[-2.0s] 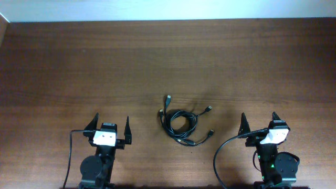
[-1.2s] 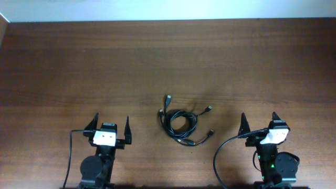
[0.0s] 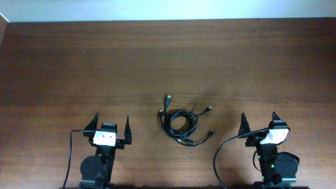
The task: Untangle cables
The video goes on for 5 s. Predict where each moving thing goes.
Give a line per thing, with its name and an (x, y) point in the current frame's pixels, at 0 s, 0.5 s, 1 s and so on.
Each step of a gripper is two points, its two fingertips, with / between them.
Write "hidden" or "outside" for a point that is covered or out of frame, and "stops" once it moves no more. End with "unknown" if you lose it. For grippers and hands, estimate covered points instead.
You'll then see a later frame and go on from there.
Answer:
robot's left gripper: (98, 113)/(127, 117) (98, 113)/(127, 117) (99, 113)/(127, 117) (99, 113)/(127, 117) (100, 114)/(129, 118) (101, 115)/(130, 121) (103, 120)/(130, 126) (104, 119)/(131, 126) (106, 119)/(133, 127) (109, 122)/(135, 128) (116, 116)/(141, 123)

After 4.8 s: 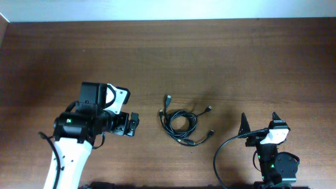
robot's left gripper: (112, 116)/(138, 122) (126, 119)/(149, 128) (129, 118)/(152, 127) (139, 119)/(161, 129) (149, 113)/(170, 124) (148, 118)/(168, 121) (147, 128)/(170, 128) (150, 134)/(175, 129) (153, 135)/(175, 128) (160, 131)/(176, 127) (170, 127)/(170, 127)

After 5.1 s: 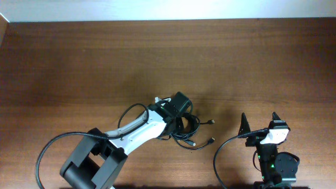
coiled black cable bundle: (185, 127) (191, 108) (192, 117) (201, 131) (204, 138) (200, 136) (202, 136) (206, 137) (210, 139) (213, 138) (216, 137)
robot's left gripper: (170, 127)/(171, 127) (173, 106)/(173, 106) (174, 109)/(175, 109) (189, 117)/(190, 118) (193, 119)/(193, 120) (192, 114)/(192, 114) (194, 120)/(194, 121) (200, 116)/(200, 116) (210, 120)/(210, 121) (211, 114)/(211, 115) (213, 116)/(213, 117)
robot's right gripper: (243, 113)/(271, 113) (243, 113)/(271, 113) (243, 113)/(271, 113) (243, 113)/(271, 113) (238, 118)/(265, 113) (235, 133)/(261, 118) (225, 152)/(242, 129) (227, 148)/(243, 129) (228, 139)/(243, 122) (226, 142)/(241, 126) (227, 140)/(243, 126)

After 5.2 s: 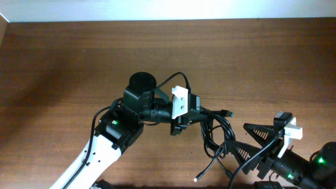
coiled black cable bundle: (217, 136) (216, 134) (213, 131) (214, 128) (215, 126) (215, 126) (215, 126) (219, 129) (228, 133) (238, 130) (245, 127)
robot's left gripper: (213, 116)/(213, 117) (209, 112)/(209, 113) (209, 111)/(209, 112) (209, 107)/(210, 108) (210, 106)/(210, 107) (208, 105)/(208, 106) (209, 106)/(209, 107) (215, 111)/(215, 112) (222, 115)/(222, 116) (223, 121)/(223, 122) (230, 125)/(230, 126)
robot's right gripper: (227, 140)/(243, 125) (230, 134)/(247, 119) (229, 136)/(248, 121) (227, 141)/(244, 125) (227, 140)/(245, 124) (234, 130)/(255, 117) (232, 131)/(253, 117) (230, 134)/(250, 119) (237, 130)/(246, 124) (248, 119)/(251, 117) (255, 110)/(256, 109)

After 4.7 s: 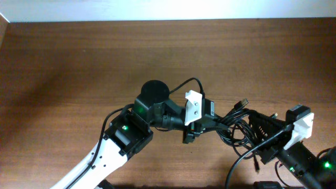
coiled black cable bundle: (242, 129) (246, 125) (246, 130) (239, 119) (232, 109) (243, 118) (250, 124) (242, 121) (248, 115) (259, 109) (257, 114)
robot's left gripper: (228, 126)/(228, 127) (231, 124)/(231, 125) (234, 129)/(234, 130) (222, 114)/(222, 114) (215, 101)/(215, 101) (234, 112)/(234, 113) (236, 125)/(236, 126) (223, 119)/(223, 119) (216, 116)/(218, 122) (206, 101)/(212, 129) (215, 98)/(227, 132)
robot's right gripper: (253, 113)/(254, 112) (256, 107)/(258, 106) (254, 110)/(273, 104) (250, 117)/(277, 112) (244, 124)/(270, 115) (252, 120)/(276, 115) (264, 118)/(265, 117) (260, 119)/(261, 119) (263, 117)/(263, 116) (277, 113)/(278, 113) (263, 132)/(264, 132)

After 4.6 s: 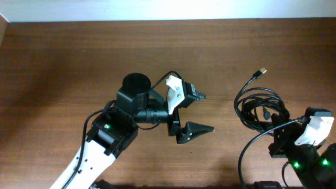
coiled black cable bundle: (261, 108) (256, 116) (251, 125) (247, 133) (248, 131) (252, 131) (255, 129) (254, 128) (254, 127) (254, 125) (254, 123)
robot's left gripper: (205, 97)/(212, 128) (215, 98)/(228, 131) (220, 97)/(234, 129) (226, 101)/(240, 134) (232, 106)/(243, 137) (236, 117)/(241, 131) (234, 117)/(241, 141) (243, 133)/(245, 152) (222, 109)/(232, 130) (232, 124)/(238, 151) (242, 119)/(248, 153)
robot's right gripper: (276, 116)/(276, 116) (260, 133)/(260, 133) (256, 141)/(256, 141) (256, 140)/(256, 140) (256, 137)/(256, 137) (262, 135)/(262, 135) (266, 135)/(266, 135) (267, 134)/(267, 134) (267, 134)/(267, 134) (267, 131)/(267, 131) (265, 132)/(265, 132)

